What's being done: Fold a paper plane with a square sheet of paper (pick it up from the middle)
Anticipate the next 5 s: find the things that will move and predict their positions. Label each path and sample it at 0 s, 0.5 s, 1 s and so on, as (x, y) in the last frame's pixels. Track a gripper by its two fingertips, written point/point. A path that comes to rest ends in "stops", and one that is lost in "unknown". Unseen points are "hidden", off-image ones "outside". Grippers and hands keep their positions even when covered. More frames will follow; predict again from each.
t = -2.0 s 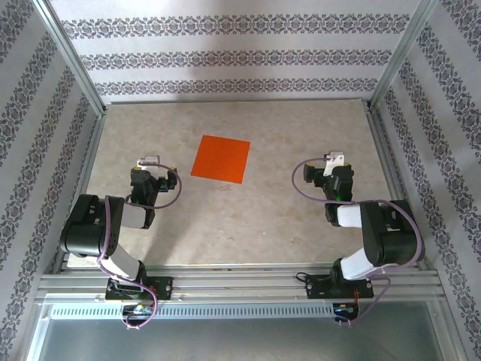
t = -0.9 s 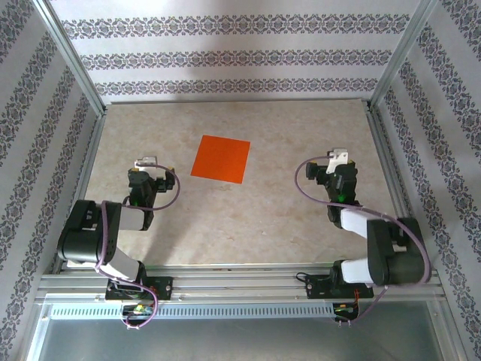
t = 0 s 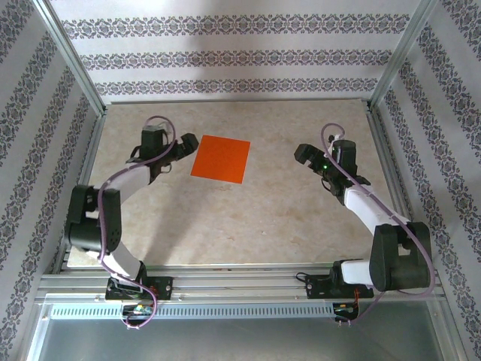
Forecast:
orange paper sheet: (221, 159) (221, 159) (219, 173) (219, 208) (219, 208) (219, 208) (218, 208) (218, 209) (232, 191) (240, 193) (236, 195)
robot's left gripper: (176, 151)/(195, 141) (213, 158)/(232, 151) (212, 177)/(231, 171) (211, 210)/(230, 199) (209, 196)/(233, 198) (210, 201)/(230, 205) (211, 205)/(228, 209) (213, 206)/(226, 209) (227, 190)/(233, 189) (234, 192)/(239, 189) (227, 195)/(231, 193)
robot's right gripper: (300, 150)/(319, 161) (297, 152)/(315, 165) (295, 154)/(312, 168) (287, 158)/(305, 171) (281, 169)/(300, 182) (282, 169)/(301, 182) (282, 170)/(302, 182) (282, 170)/(302, 182) (281, 170)/(299, 182) (264, 179)/(276, 185) (252, 190)/(257, 193)

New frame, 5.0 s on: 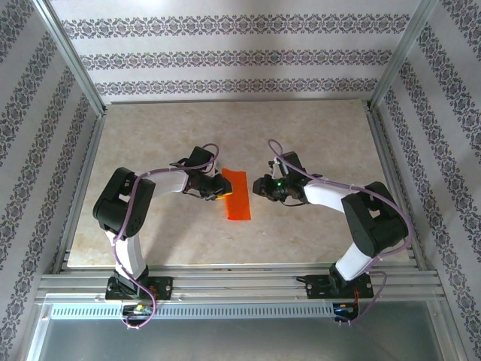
robot's left gripper: (227, 195)/(231, 193) (226, 197)/(230, 195) (225, 196)/(230, 194) (216, 199)/(231, 196) (218, 197)/(230, 196) (218, 197)/(228, 196) (217, 198)/(228, 196) (217, 198)/(228, 197) (217, 198)/(228, 197) (217, 198)/(228, 197) (220, 183)/(229, 182)
robot's right gripper: (253, 190)/(257, 193) (244, 189)/(248, 191) (244, 194)/(246, 195) (243, 195)/(246, 197) (242, 194)/(246, 197) (248, 183)/(255, 187) (251, 187)/(258, 191) (249, 189)/(254, 192) (241, 192)/(243, 193) (242, 196)/(243, 197) (243, 197)/(243, 197)

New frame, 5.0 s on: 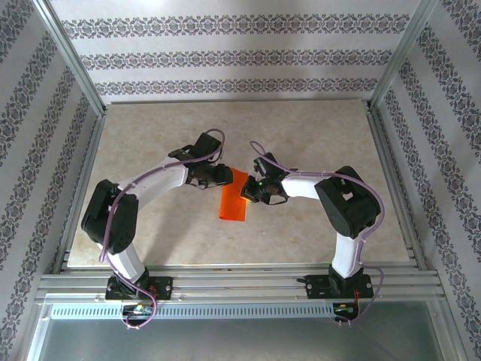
robot's left gripper: (221, 183)/(230, 182) (231, 194)/(235, 193) (221, 197)/(223, 196) (220, 194)/(223, 193) (221, 207)/(223, 206) (214, 209)/(216, 208) (221, 213)/(223, 212) (212, 208)/(215, 207) (225, 188)/(227, 188) (219, 190)/(221, 189) (213, 186)/(215, 185)

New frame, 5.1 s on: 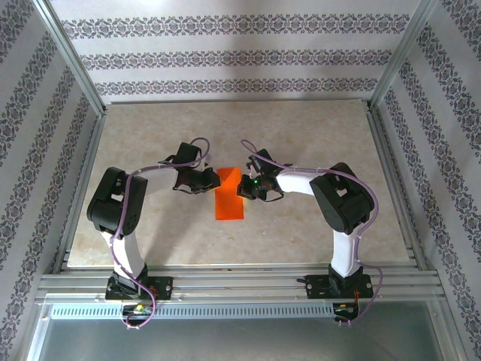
robot's left gripper: (218, 186)/(220, 185) (222, 183)/(224, 183) (209, 175)/(211, 175) (222, 175)/(224, 174) (219, 174)/(221, 173) (203, 163)/(205, 162) (228, 192)/(230, 191) (228, 193)/(229, 193) (228, 193)/(230, 192) (227, 187)/(231, 185) (226, 196)/(229, 194)
robot's right gripper: (240, 196)/(240, 196) (240, 197)/(241, 197) (241, 197)/(241, 197) (241, 197)/(241, 197) (241, 197)/(241, 197) (241, 196)/(241, 196) (249, 196)/(249, 196) (246, 191)/(247, 191) (255, 194)/(261, 198) (249, 201)/(257, 207) (246, 201)/(253, 207)

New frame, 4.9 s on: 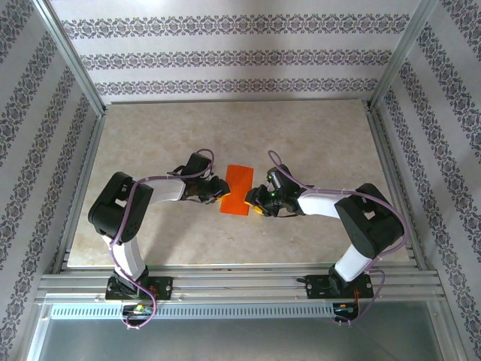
orange paper sheet: (237, 190) (238, 189) (238, 189) (238, 189) (239, 193) (240, 199) stops
robot's right gripper: (246, 201)/(253, 207) (246, 204)/(252, 209) (244, 207)/(249, 211) (242, 204)/(245, 207) (248, 209)/(248, 210) (251, 215)/(251, 215) (252, 215)/(253, 217) (251, 212)/(251, 212) (240, 205)/(240, 205) (236, 204)/(236, 204) (235, 204)/(235, 204)

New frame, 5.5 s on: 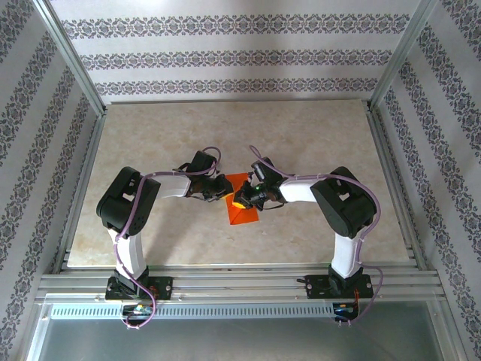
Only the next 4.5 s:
robot's left gripper: (231, 194)/(233, 193) (231, 194)/(233, 192) (230, 194)/(233, 192) (212, 178)/(215, 175) (204, 185)/(208, 183) (218, 193)/(222, 191) (231, 196)/(233, 196) (231, 198)/(231, 198) (230, 202)/(230, 201) (229, 202)/(230, 202)

